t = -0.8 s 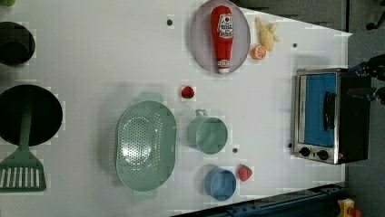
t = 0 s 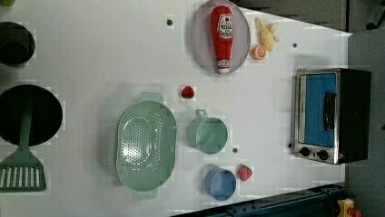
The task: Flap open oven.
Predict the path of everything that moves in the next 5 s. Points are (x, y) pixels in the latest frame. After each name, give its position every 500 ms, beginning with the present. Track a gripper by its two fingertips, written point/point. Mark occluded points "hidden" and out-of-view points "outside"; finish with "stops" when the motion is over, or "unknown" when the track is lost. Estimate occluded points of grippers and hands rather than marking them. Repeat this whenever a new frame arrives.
blue toaster oven door: (319, 110) (319, 110) (319, 110) (319, 110) (319, 110) (319, 110) (319, 110) (317, 110) (313, 110) (305, 109) (284, 108)
robot gripper: outside outside (356, 135)/(356, 131) (361, 125)/(361, 122) (349, 120)/(349, 117) (341, 118)/(341, 116) (334, 117)/(334, 115) (325, 115)/(325, 113) (313, 114)/(313, 111) (297, 112)/(297, 109) (265, 113)/(265, 110)

